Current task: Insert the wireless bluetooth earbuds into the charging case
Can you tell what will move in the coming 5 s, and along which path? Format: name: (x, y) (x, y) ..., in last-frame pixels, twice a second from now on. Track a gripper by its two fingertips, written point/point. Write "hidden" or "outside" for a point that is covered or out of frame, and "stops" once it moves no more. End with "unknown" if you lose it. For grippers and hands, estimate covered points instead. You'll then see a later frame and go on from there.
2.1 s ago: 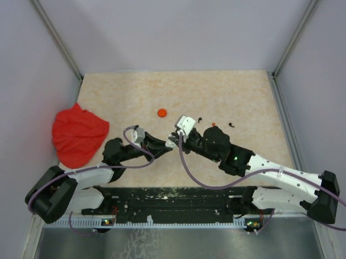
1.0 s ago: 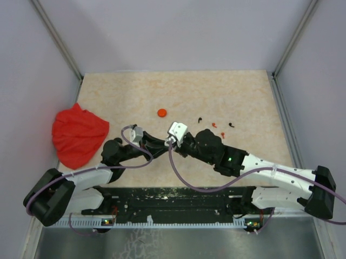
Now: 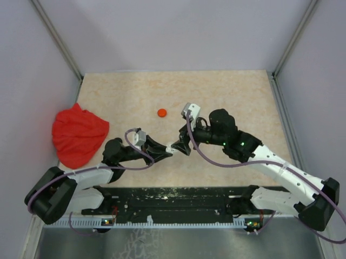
white charging case: (171, 149) (170, 151) (171, 151) (172, 152) (173, 155) (173, 154) (174, 150) (189, 132) (232, 130) (245, 142) hidden
robot's left gripper: (172, 150)/(172, 153) (172, 153)/(172, 156) (172, 151)/(172, 154) (171, 153)/(172, 156) (173, 156)/(173, 159) (173, 156)/(173, 160) (171, 148)/(172, 157) (155, 134)/(166, 146) (142, 133)/(157, 139) stops
robot's right gripper: (171, 144)/(179, 131) (167, 156)/(172, 144) (170, 157)/(172, 145) (175, 157)/(178, 146) (176, 160)/(176, 152) (174, 159)/(174, 155) (175, 156)/(175, 152) (189, 134)/(191, 132) (231, 131)/(233, 133) (244, 143)/(246, 146) (245, 145)/(250, 153)

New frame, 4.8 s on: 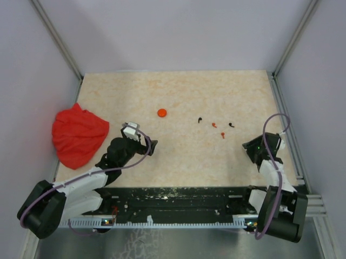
black charging case: hidden hidden (118, 142) (118, 142) (118, 142) (120, 142) hidden hidden hidden (174, 146) (176, 146)
robot's left gripper: (141, 135)/(156, 140) (136, 133)/(152, 133) (120, 138)/(135, 132) (111, 142)/(126, 135) (113, 144)/(124, 139) (116, 143)/(126, 140) (120, 143)/(131, 141) (126, 142)/(136, 141) (149, 142)/(157, 145) (167, 139)/(174, 146) (174, 142)/(180, 151)
robot's right gripper: (244, 145)/(248, 152) (237, 140)/(245, 148) (216, 134)/(226, 136) (212, 135)/(222, 135) (212, 135)/(222, 135) (211, 136)/(222, 136) (211, 137)/(222, 136) (210, 137)/(221, 137) (203, 141)/(213, 140) (193, 138)/(201, 135) (177, 143)/(185, 140)

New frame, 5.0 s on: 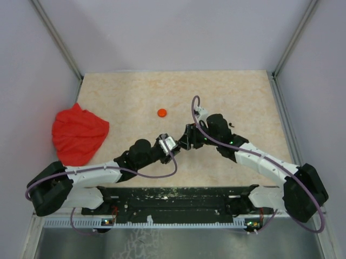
black charging case: (177, 146) (178, 146) (177, 146) (184, 138) (178, 143) (176, 148) (176, 153) (176, 157) (175, 155) (173, 151) (172, 150)
robot's left gripper: (174, 142)/(180, 151) (175, 143)/(181, 152) (173, 142)/(180, 153) (168, 141)/(175, 153) (172, 147)/(174, 157) (175, 150)/(175, 155) (175, 155)/(175, 159) (175, 160)/(175, 163) (175, 158)/(175, 161) (173, 153)/(174, 157) (174, 152)/(174, 155)
robot's right gripper: (176, 143)/(184, 141) (174, 146)/(179, 143) (176, 145)/(178, 143) (183, 137)/(185, 135) (178, 142)/(179, 139) (175, 148)/(176, 145) (175, 153)/(175, 150) (174, 157)/(175, 154) (174, 156)/(175, 151) (174, 153)/(175, 147) (175, 151)/(176, 146)

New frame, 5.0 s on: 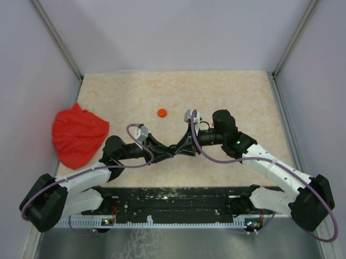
black charging case: (172, 149) (173, 151) (174, 154) (175, 154) (175, 154) (175, 154) (176, 155) (177, 156) (176, 157) (177, 159) (176, 156)
robot's left gripper: (174, 152)/(174, 155) (174, 152)/(174, 159) (175, 158)/(175, 159) (175, 157)/(174, 159) (175, 157)/(174, 160) (175, 157)/(174, 159) (175, 157)/(174, 160) (175, 156)/(174, 164) (175, 159)/(175, 164) (176, 161)/(175, 164) (174, 159)/(174, 162)

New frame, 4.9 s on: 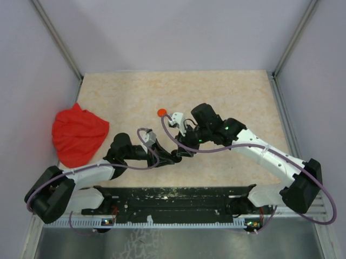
black charging case: (176, 156) (171, 150) (169, 151) (169, 152) (169, 152) (169, 152) (168, 150) stops
black earbud: hidden hidden hidden hidden (199, 120) (197, 125) (193, 146) hidden hidden hidden hidden
robot's left gripper: (175, 159)/(175, 162) (170, 153)/(170, 156) (168, 153)/(169, 156) (167, 154)/(168, 157) (168, 155)/(169, 158) (168, 155)/(169, 158) (167, 153)/(168, 156) stops
robot's right gripper: (177, 155)/(178, 149) (185, 135)/(191, 129) (196, 123)/(204, 121) (198, 118)/(203, 117) (199, 119)/(202, 118) (196, 123)/(199, 123) (193, 144)/(197, 142) (190, 147)/(196, 145) (195, 147)/(201, 144) stops

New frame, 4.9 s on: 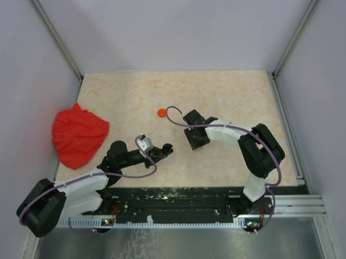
black charging case: (168, 149) (168, 149) (168, 149) (168, 149) (168, 149) (165, 144) (163, 141) stops
black earbud: hidden hidden (195, 146) (195, 145) (194, 143) (181, 130) hidden hidden hidden hidden hidden
robot's left gripper: (166, 152)/(167, 155) (166, 152)/(167, 155) (166, 152)/(167, 155) (166, 152)/(167, 155) (166, 152)/(167, 155) (164, 147)/(165, 150) (164, 143)/(165, 146) stops
robot's right gripper: (194, 148)/(200, 145) (195, 147)/(202, 144) (193, 145)/(197, 144) (193, 144)/(196, 143) (192, 142)/(194, 141) (180, 127)/(182, 127) (164, 134)/(165, 132) (159, 140)/(160, 138) (159, 141)/(160, 140) (158, 141)/(159, 139) (160, 138)/(161, 137)

